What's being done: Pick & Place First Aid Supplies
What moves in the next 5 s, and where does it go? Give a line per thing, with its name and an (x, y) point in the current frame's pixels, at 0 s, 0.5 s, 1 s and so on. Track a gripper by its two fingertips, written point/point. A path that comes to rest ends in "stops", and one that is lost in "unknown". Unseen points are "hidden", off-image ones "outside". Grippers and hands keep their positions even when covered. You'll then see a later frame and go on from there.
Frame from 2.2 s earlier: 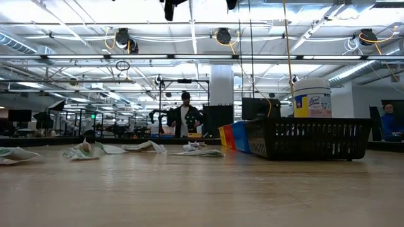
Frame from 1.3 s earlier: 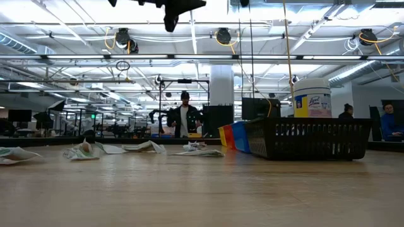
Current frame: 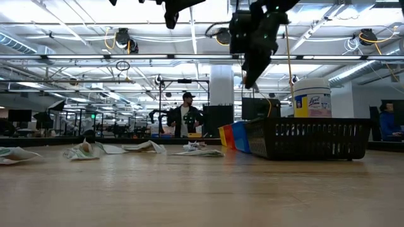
robot's left gripper: outside outside outside outside (202, 6)/outside (195, 25)/(199, 10) (154, 61)/(168, 50) (165, 87)/(181, 80) (184, 117)/(200, 113) (180, 152)/(196, 149) (182, 150)/(183, 150)
robot's right gripper: (249, 85)/(249, 85) (241, 96)/(241, 96) (245, 123)/(245, 123) (242, 118)/(242, 116) (221, 49)/(222, 54) (239, 12)/(239, 22) outside/(241, 5) outside outside outside outside

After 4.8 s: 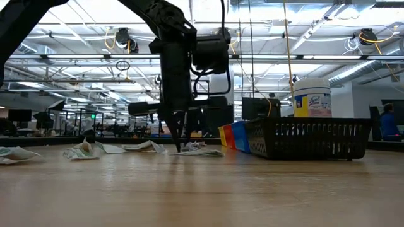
small white packet: (186, 148) (190, 107) (202, 40) (202, 8) (203, 3) (209, 1) (218, 33) (227, 66) (235, 98) (237, 110) (237, 118)
robot's left gripper: (182, 152)/(187, 151) (189, 112)/(189, 112) (208, 38)/(208, 38) (201, 2)/(201, 2) outside outside outside (207, 2)/outside stops
robot's right gripper: outside outside outside outside outside/(216, 2) outside (218, 17)/(218, 17) (235, 58)/(235, 58) (239, 96)/(239, 96) (244, 120)/(243, 119) (243, 118)/(242, 117)

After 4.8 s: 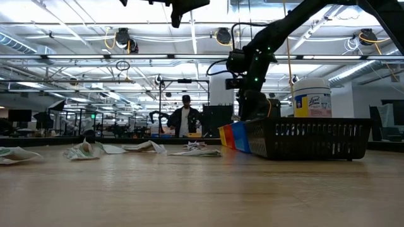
black plastic basket: (308, 139) (308, 139) (308, 139) (310, 139) (313, 139) (317, 139) stops
robot's left gripper: (208, 1)/outside (207, 4)/outside (206, 8)/outside (206, 7)/outside (206, 7)/outside (206, 7)/outside (206, 8)/outside (182, 56)/(189, 46) (178, 80)/(190, 74) (184, 118)/(199, 115) (182, 146)/(198, 145)
robot's right gripper: (244, 118)/(242, 117) (247, 117)/(249, 116) (239, 115)/(248, 117) (248, 131)/(257, 133) (241, 129)/(249, 131) (246, 129)/(255, 131) (238, 109)/(244, 111) (265, 68)/(266, 72) (270, 48)/(272, 53) (273, 42)/(274, 47) (275, 42)/(275, 47)

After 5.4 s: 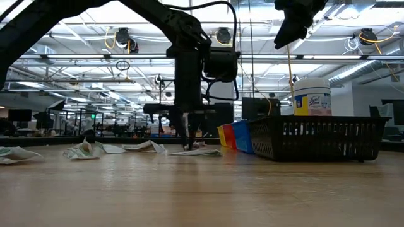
small white packet: (189, 146) (198, 131) (191, 86) (190, 44) (196, 28) (201, 29) (201, 32) (235, 80) (242, 120) hidden hidden
robot's left gripper: (187, 148)/(190, 148) (191, 136)/(191, 136) (197, 84)/(197, 84) (186, 40)/(186, 40) (196, 27)/(196, 27) (200, 28)/(200, 28) (200, 32)/(200, 31) (194, 44)/(197, 37) (191, 49)/(195, 42) (183, 69)/(189, 63) (178, 103)/(186, 99)
robot's right gripper: (275, 42)/(276, 46) (274, 41)/(275, 46) (258, 28)/(260, 34) (228, 8)/(230, 19) (203, 16)/(206, 27) (202, 13)/(204, 23) (204, 32)/(205, 32) (233, 77)/(233, 77) (242, 115)/(242, 115) (233, 102)/(236, 104) (220, 52)/(224, 58)

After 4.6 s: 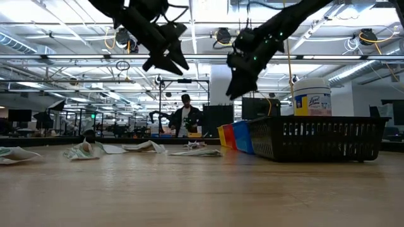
small white packet: (193, 147) (193, 147) (193, 147) (193, 147) (194, 133) (197, 97) (201, 61) (203, 46) (203, 46) (210, 53) (234, 89)
robot's left gripper: (183, 74)/(189, 69) (179, 108)/(187, 104) (185, 134)/(193, 131) (189, 142)/(194, 141) (188, 148)/(190, 148) (196, 107)/(196, 107) (202, 57)/(202, 57) (203, 47)/(203, 47) (203, 45)/(203, 45) (202, 49)/(203, 45) (202, 52)/(202, 39)
robot's right gripper: (229, 93)/(233, 97) (219, 43)/(223, 50) (225, 27)/(228, 33) (225, 27)/(228, 33) (225, 22)/(228, 29) (227, 23)/(230, 31) (219, 24)/(221, 34) (201, 28)/(202, 38) (199, 37)/(200, 41) (207, 47)/(207, 47) (232, 86)/(232, 86)

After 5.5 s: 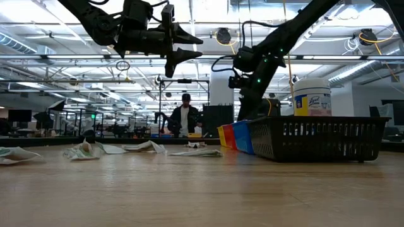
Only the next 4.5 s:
small white packet: (194, 145) (194, 145) (194, 145) (194, 145) (194, 145) (194, 145) (194, 144) (197, 106) (194, 56) (191, 31)
robot's left gripper: (202, 53)/(202, 42) (202, 52)/(202, 41) (201, 55)/(203, 45) (196, 72)/(200, 63) (179, 106)/(188, 102) (193, 140)/(203, 136) (190, 149)/(196, 148) (195, 121)/(195, 121) (191, 53)/(191, 53) (192, 33)/(192, 33)
robot's right gripper: (241, 118)/(241, 118) (239, 117)/(241, 117) (222, 76)/(225, 81) (223, 32)/(224, 40) (232, 9)/(233, 18) (234, 8)/(234, 16) (234, 7)/(234, 15) (234, 9)/(234, 17) (225, 11)/(226, 21) (192, 12)/(195, 22)

